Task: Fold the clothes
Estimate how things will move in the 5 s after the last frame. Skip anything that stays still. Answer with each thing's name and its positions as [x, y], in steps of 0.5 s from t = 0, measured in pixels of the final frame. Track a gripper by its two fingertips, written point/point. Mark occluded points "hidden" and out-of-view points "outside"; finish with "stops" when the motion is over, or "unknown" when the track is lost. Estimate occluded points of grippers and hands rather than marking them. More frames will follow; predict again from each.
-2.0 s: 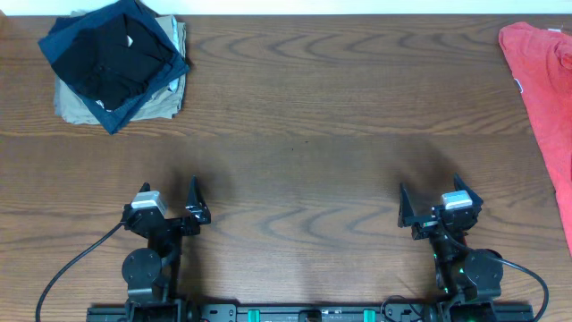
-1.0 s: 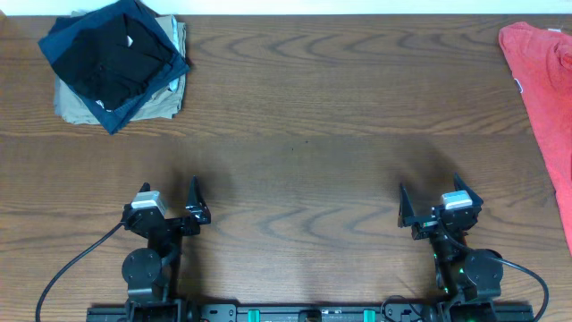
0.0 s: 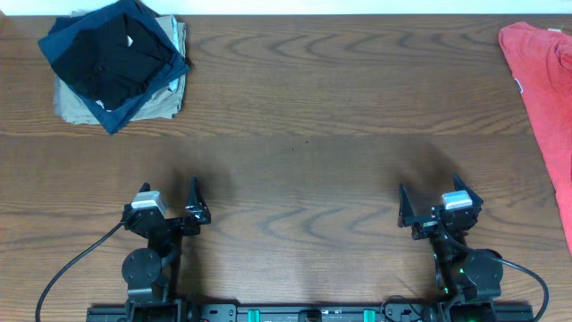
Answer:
red t-shirt: [552, 109] [552, 109] [552, 109] [552, 109] [552, 109] [552, 109] [552, 109] [552, 109] [552, 109] [552, 109] [515, 118]
robot's right gripper: [403, 184]/[452, 175] [375, 201]/[411, 179] [386, 212]/[413, 176] [452, 78]/[510, 81] [559, 49]/outside outside outside outside outside outside [543, 52]/[543, 52]

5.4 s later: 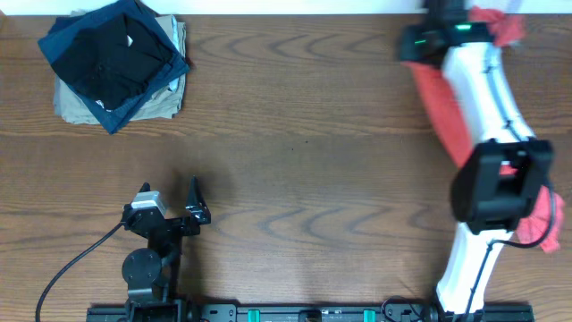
red t-shirt: [484, 125] [368, 135] [331, 147] stops
robot's left gripper: [150, 185]/[194, 179] [150, 185]/[194, 179] [150, 185]/[194, 179] [150, 185]/[194, 179] [150, 185]/[194, 179] [150, 185]/[194, 179] [178, 184]/[212, 182] [217, 195]/[242, 199] [199, 191]/[232, 194] [173, 164]/[217, 163] [209, 162]/[253, 172]
robot's right gripper: [400, 50]/[400, 50] [260, 137]/[260, 137] [230, 185]/[260, 165] [333, 115]/[377, 110] [436, 95]/[480, 111] [451, 98]/[493, 118] stops

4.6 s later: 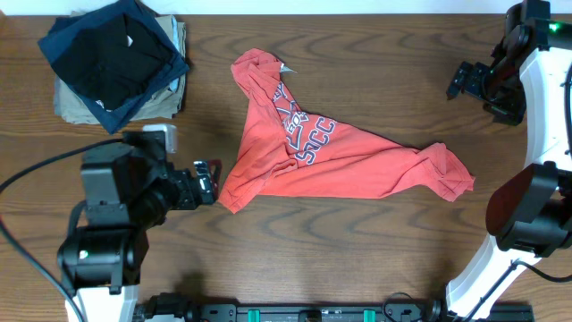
red t-shirt: [327, 149] [327, 149] [327, 149] [327, 149] [327, 149] [327, 149] [327, 150] [326, 151] [320, 155] [307, 166] [297, 172]
robot's left gripper: [176, 164]/[220, 164] [219, 156]/[262, 167] [242, 157]/[281, 168] [259, 172]/[288, 181] [259, 175]/[284, 183] [263, 176]/[273, 179] [265, 179]/[266, 179] [242, 170]/[243, 170] [185, 194]/[187, 194] [167, 206]/[168, 206] [159, 209]/[161, 208]
robot's right gripper: [451, 98]/[493, 118] [451, 98]/[493, 118] [451, 98]/[493, 118] [451, 98]/[493, 118] [451, 98]/[493, 118] [451, 98]/[493, 118] [451, 98]/[493, 118] [451, 98]/[493, 118] [434, 102]/[467, 124] [450, 135]/[491, 161] [415, 186]/[453, 210]

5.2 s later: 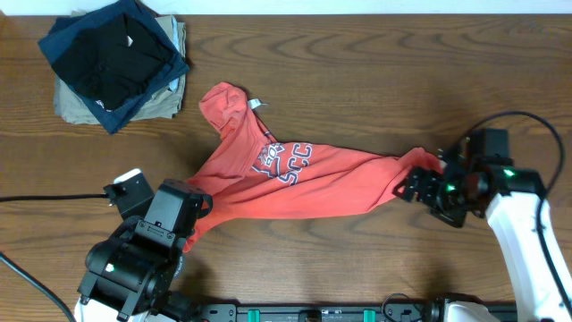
red t-shirt: [294, 173] [286, 180] [285, 182] [285, 182] [284, 181] [280, 186] [282, 214] [317, 208] [342, 155] [338, 136] [338, 136]
robot's left gripper: [152, 214]/[153, 213] [135, 222]/[136, 221] [135, 222]/[136, 221] [135, 221]/[136, 220] [136, 220]/[137, 220] [136, 207]/[137, 207] [74, 218]/[75, 218] [126, 76]/[128, 75] outside [192, 17]/[235, 6] [153, 80]/[208, 70]
robot's right gripper: [393, 190]/[425, 207] [393, 173]/[417, 184] [386, 179]/[408, 188] [395, 193]/[406, 197] [404, 198]/[404, 198] [444, 160]/[444, 160] [531, 160]/[531, 160] outside [527, 34]/[527, 34] [487, 46]/[533, 68] [486, 77]/[534, 101]

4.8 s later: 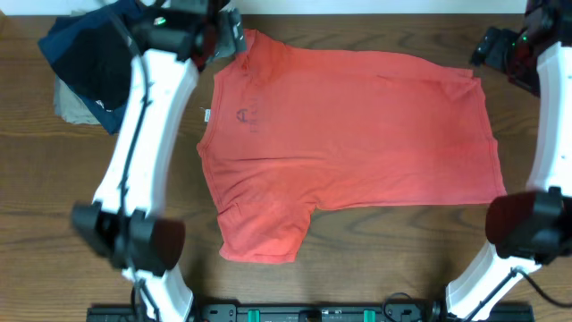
robot's left gripper: [177, 47]/[226, 38] [129, 124]/[188, 110] [132, 195]/[187, 175] [181, 240]/[224, 223] [197, 237]/[230, 224] [215, 234]/[246, 225] [217, 242]/[242, 235] [230, 238]/[231, 237] [229, 236]/[230, 236] stops
robot's right gripper: [482, 62]/[530, 85] [486, 95]/[538, 123] [465, 133]/[514, 160] [444, 159]/[488, 183] [440, 157]/[483, 181] [439, 155]/[482, 179] [439, 155]/[481, 179] [440, 155]/[483, 179] [482, 149]/[522, 180] [490, 176]/[520, 207] [492, 186]/[515, 213]

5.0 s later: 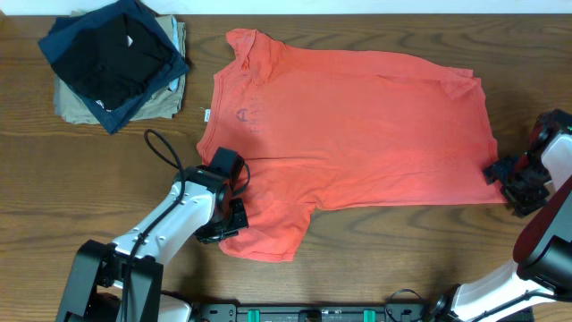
red t-shirt: [338, 136] [338, 138] [340, 147] [341, 152] [339, 147] [339, 148] [339, 148] [339, 148] [345, 142] [347, 133] [349, 126]
robot's left gripper: [230, 233]/[231, 233] [230, 234]/[231, 233] [227, 232]/[228, 231] [218, 215]/[219, 215] [199, 160]/[200, 160] [205, 196]/[226, 189] [207, 210]/[242, 206] [228, 218]/[243, 218] [239, 191]/[239, 191] [234, 141]/[235, 141] [221, 118]/[222, 118]
robot's right gripper: [492, 186]/[515, 213] [493, 197]/[500, 206] [504, 215]/[504, 215] [519, 206]/[519, 206] [529, 175]/[529, 175] [516, 172]/[516, 172] [512, 176]/[512, 176] [512, 177]/[512, 177] [512, 176]/[512, 176] [521, 161]/[521, 161] [514, 146]/[514, 146]

